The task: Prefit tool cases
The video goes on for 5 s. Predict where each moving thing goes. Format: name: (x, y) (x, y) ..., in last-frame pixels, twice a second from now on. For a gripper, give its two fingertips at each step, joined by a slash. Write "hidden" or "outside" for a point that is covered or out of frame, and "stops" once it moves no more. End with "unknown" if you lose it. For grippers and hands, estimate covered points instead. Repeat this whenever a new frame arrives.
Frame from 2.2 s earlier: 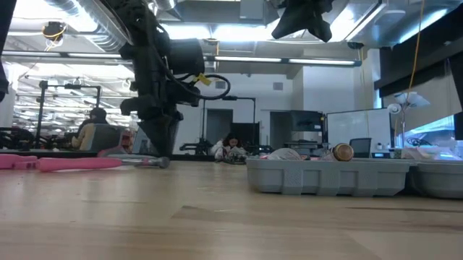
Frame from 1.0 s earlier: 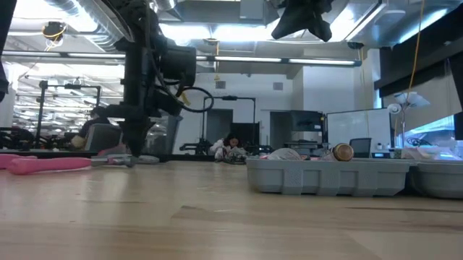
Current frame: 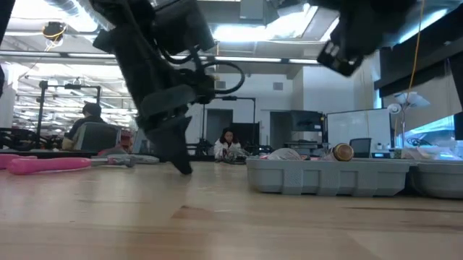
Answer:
grey plastic tool case: (362, 178) (362, 178) (362, 178) (364, 178) (374, 178) (385, 178) (387, 178) (384, 177) (378, 176) (373, 176) (373, 176)
clear tester screwdriver with brass cap: (336, 153) (336, 153) (336, 153) (343, 153) (381, 154) (419, 154) (427, 155) (427, 155) (423, 134) (365, 71) (285, 21)
hex key set in pink holder: (279, 157) (279, 157) (279, 157) (282, 157) (300, 157) (318, 157) stops
robot's left gripper: (181, 177)/(181, 177) (161, 184)/(161, 184) (207, 190)/(207, 190) (239, 192)/(239, 192) (292, 196)/(292, 196) (297, 194)/(297, 194) (295, 195)/(295, 195) (295, 191)/(295, 191) (281, 149)/(281, 149) (249, 24)/(249, 24) outside
robot's right gripper: (347, 59)/(343, 65) (341, 102)/(347, 132) (305, 107)/(330, 127) (336, 119)/(364, 137) (334, 136)/(362, 151) (336, 116)/(362, 131) (383, 135)/(405, 143) (389, 169)/(409, 172) (387, 150)/(390, 150) (339, 76)/(341, 77) outside

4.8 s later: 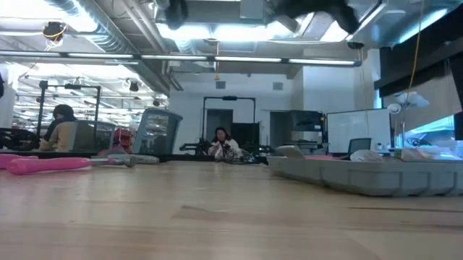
clear tester screwdriver with brass cap: (285, 21) hidden hidden hidden hidden hidden hidden hidden (121, 60) (82, 164) (93, 166)
robot's left gripper: outside outside outside outside outside outside outside (173, 34)/(173, 34) (128, 119)/(128, 119) (106, 163)/(106, 163) (111, 173)/(112, 173)
robot's right gripper: (271, 20)/(273, 22) outside outside outside outside outside outside outside/(225, 7) outside/(229, 16) stops

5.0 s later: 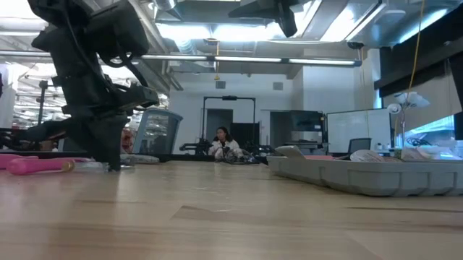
robot's left gripper: (111, 173)/(112, 173) (110, 169)/(118, 166) (125, 146)/(137, 140) (148, 109)/(158, 100) (191, 118)/(200, 106) (239, 116)/(248, 104) (230, 167)/(242, 154) (274, 181)/(284, 171) (283, 188)/(284, 187) (274, 194)/(274, 194) (275, 194)/(275, 194)
robot's right gripper: outside/(229, 16) outside/(229, 16) outside/(229, 16) outside/(226, 7) (361, 60)/(364, 88) (350, 88)/(369, 119) (343, 128)/(367, 149) (345, 139)/(369, 159) (325, 148)/(346, 167) (294, 133)/(297, 136) (313, 141)/(330, 161)

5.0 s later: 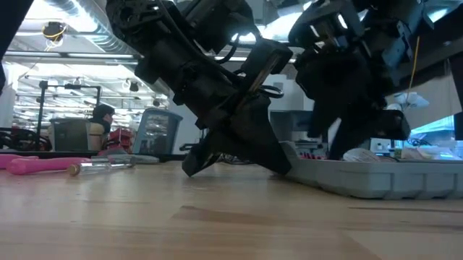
grey plastic tool case: (376, 178) (376, 179) (375, 181) (373, 183) (379, 181) (341, 175) (287, 168) (282, 167) (282, 167) (282, 167) (275, 167)
hex key set in pink holder: (315, 157) (308, 156) (304, 157) (306, 157) (311, 158) (304, 156) (292, 154) (288, 154) (288, 154) (286, 154) (280, 154)
robot's left gripper: (275, 194)/(275, 194) (270, 199)/(270, 199) (259, 184)/(259, 184) (243, 197)/(243, 197) (268, 222)/(268, 222) (276, 210)/(276, 210) (280, 190)/(280, 190) (249, 180)/(249, 180) (241, 184)/(241, 184) stops
robot's right gripper: (313, 141)/(330, 161) (311, 162)/(323, 175) (262, 82)/(270, 107) (314, 135)/(320, 152) (319, 161)/(323, 169) (295, 162)/(297, 164) (268, 122)/(269, 124) (294, 116)/(291, 127) (295, 147)/(284, 143) (285, 158)/(277, 148) (281, 170)/(275, 161)

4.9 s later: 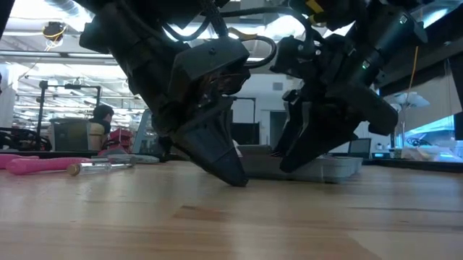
grey plastic tool case: (279, 167) (260, 166) (253, 166) stops
hex key set in pink holder: (284, 155) (263, 151) (254, 135) (225, 97) (180, 52) (136, 93) (159, 139) (156, 153) (142, 166) (136, 170) (136, 170)
robot's left gripper: (239, 185)/(239, 185) (238, 186)/(238, 186) (232, 174)/(232, 174) (159, 68)/(159, 68) (106, 57)/(106, 57) (114, 43)/(114, 43) (110, 35)/(110, 35) (108, 36)/(108, 36) (106, 38)/(106, 38) (104, 40)/(104, 40) (132, 60)/(132, 60)
robot's right gripper: (282, 170)/(275, 161) (270, 157)/(270, 156) (269, 136)/(269, 136) (260, 88)/(260, 88) (202, 54)/(202, 54) (151, 85)/(151, 85) (167, 130)/(167, 130) (161, 128)/(164, 133) (134, 115)/(146, 135) (153, 90)/(167, 109) (291, 117)/(291, 117)

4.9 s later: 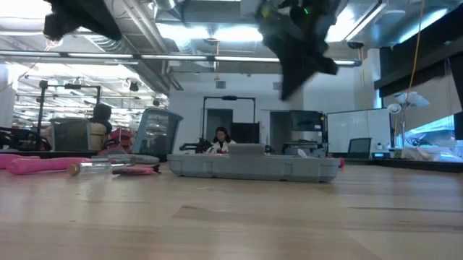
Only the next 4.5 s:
grey plastic tool case: (254, 168) (254, 168) (256, 168) (281, 169) (307, 169) (312, 169) stops
robot's left gripper: (124, 41)/(124, 41) (215, 131)/(215, 131) (228, 169)/(228, 169) (234, 167)/(234, 167) (242, 132)/(242, 132) (238, 114)/(238, 114) (248, 143)/(248, 143) (248, 154)/(248, 154) (242, 184)/(242, 184) (244, 183)/(244, 183)
robot's right gripper: (284, 102)/(284, 103) (287, 138)/(287, 138) (302, 166)/(302, 166) (356, 180)/(356, 180) (349, 164)/(349, 164) (347, 116)/(347, 116) (355, 139)/(355, 139) (355, 169)/(355, 169) (345, 168)/(345, 168) (338, 137)/(338, 137)

